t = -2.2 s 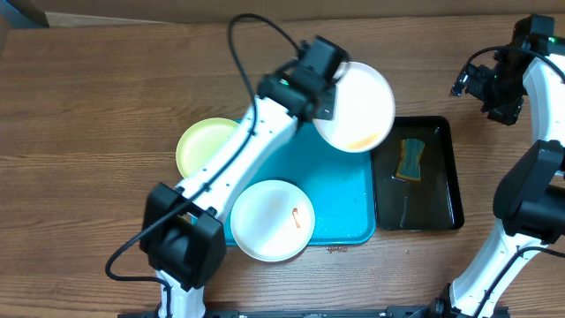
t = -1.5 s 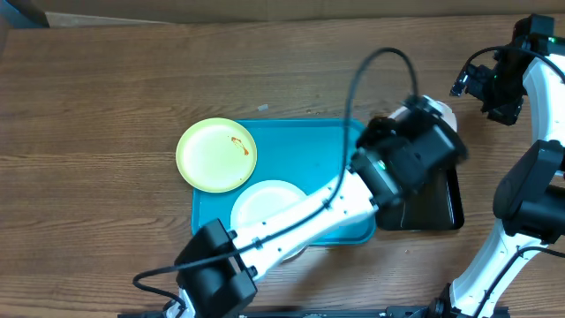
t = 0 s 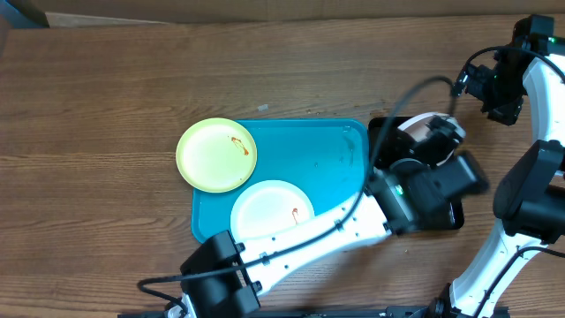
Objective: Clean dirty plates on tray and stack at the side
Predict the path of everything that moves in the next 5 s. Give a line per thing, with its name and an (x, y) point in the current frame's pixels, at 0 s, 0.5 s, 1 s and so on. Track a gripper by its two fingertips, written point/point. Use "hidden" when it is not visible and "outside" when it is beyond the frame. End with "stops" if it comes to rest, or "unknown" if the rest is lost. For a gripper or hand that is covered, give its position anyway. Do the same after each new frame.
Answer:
pale pink plate: (425, 140) (365, 114) (256, 115) (146, 116) (131, 131) (136, 132) stops
robot's left gripper: (391, 131)/(391, 131) (314, 99)/(314, 99) (145, 99)/(145, 99) (90, 134)/(90, 134) (99, 152)/(99, 152) (100, 165)/(125, 141) (146, 155)/(166, 138) (210, 162)/(251, 153) (242, 172)/(260, 171) (236, 206)/(244, 205) (251, 205)/(251, 205)

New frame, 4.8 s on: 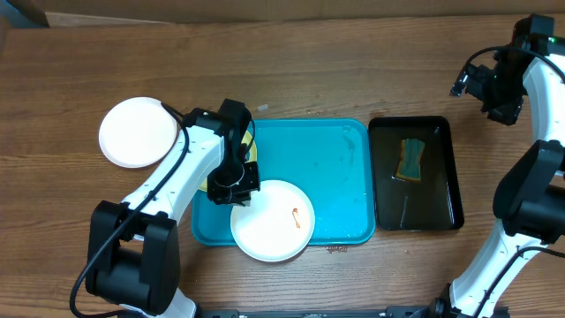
white plate: (273, 221) (273, 221) (273, 221) (273, 221) (273, 221) (273, 221) (273, 221) (273, 221) (277, 224) (284, 219) (299, 189)
robot's left gripper: (247, 204)/(248, 204) (252, 208)/(252, 208) (238, 221)/(248, 218) (227, 227)/(237, 223) (231, 238)/(240, 233) (231, 242)/(240, 238) (231, 243)/(239, 239) (234, 244)/(239, 242) (236, 244)/(238, 243) (239, 242)/(239, 242) (263, 194)/(264, 194)

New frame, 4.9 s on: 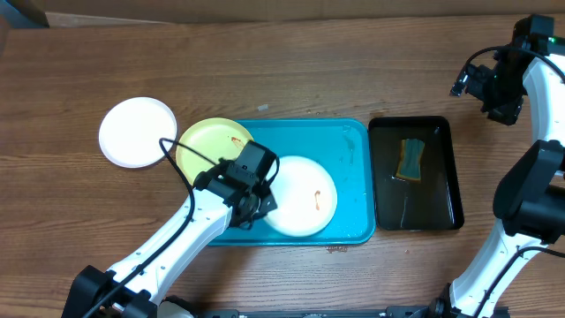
white plate: (298, 196) (305, 163) (312, 171) stops
robot's left gripper: (260, 204)/(260, 204) (269, 174)/(269, 174) (268, 182)/(277, 179) (266, 171)/(284, 169) (265, 179)/(280, 177) (263, 178)/(282, 176) (265, 176)/(280, 175) stops
robot's right gripper: (451, 95)/(487, 117) (451, 95)/(487, 117) (451, 95)/(487, 117) (451, 95)/(487, 117) (451, 95)/(487, 117) (451, 95)/(487, 117) (451, 95)/(487, 117) (433, 111)/(459, 129) (400, 148)/(432, 156) (411, 176)/(416, 177) (397, 165)/(427, 170)

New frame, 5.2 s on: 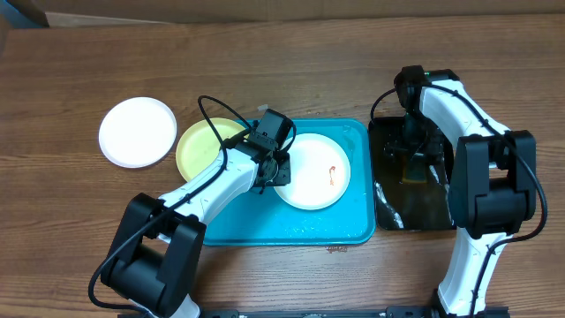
robot's right gripper: (397, 161)/(426, 166) (394, 148)/(422, 153) (398, 148)/(418, 152) (399, 150)/(418, 152) (401, 152)/(417, 154) (409, 153)/(409, 153) (411, 152)/(413, 153) (399, 157)/(421, 160) (407, 167)/(413, 167) stops

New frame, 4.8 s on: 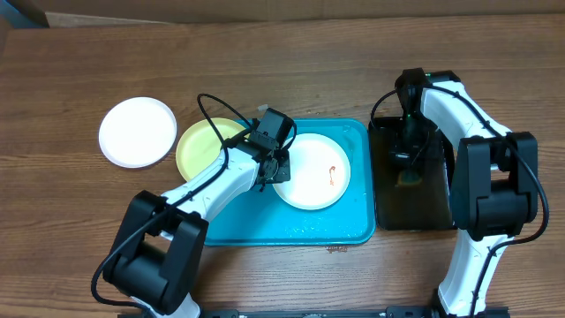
green and yellow sponge: (410, 169) (411, 169) (411, 170) (412, 167) (407, 161) (373, 152) (324, 160) (326, 161) (329, 161) (331, 163) (324, 167)
robot's right gripper: (409, 169)/(409, 169) (410, 166)/(410, 166) (412, 165)/(412, 165) (414, 161)/(414, 161) (413, 160)/(413, 160) (369, 147)/(369, 147) (321, 157)/(321, 157) (323, 161)/(340, 156) (331, 161)/(339, 161) (334, 164)/(334, 164) (331, 169)/(331, 169)

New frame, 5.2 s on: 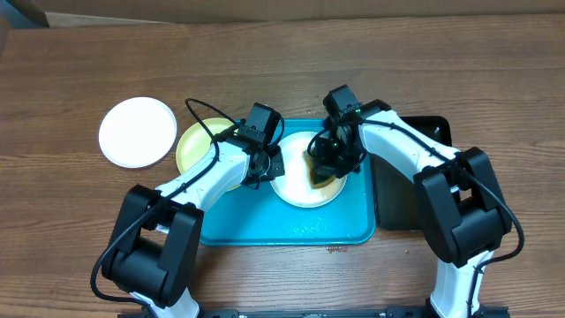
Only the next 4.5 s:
green and yellow sponge: (320, 170) (323, 160) (324, 151) (318, 149) (311, 147) (337, 137) (399, 131) (423, 145) (421, 147) (418, 149)
robot's right gripper: (318, 174)/(318, 174) (308, 155)/(309, 155) (335, 154)/(335, 154) (329, 158)/(329, 158) (307, 160)/(307, 160) (325, 143)/(325, 143) (411, 140)/(411, 140) (425, 149)/(425, 149) (421, 150)/(421, 150) (420, 151)/(423, 151)

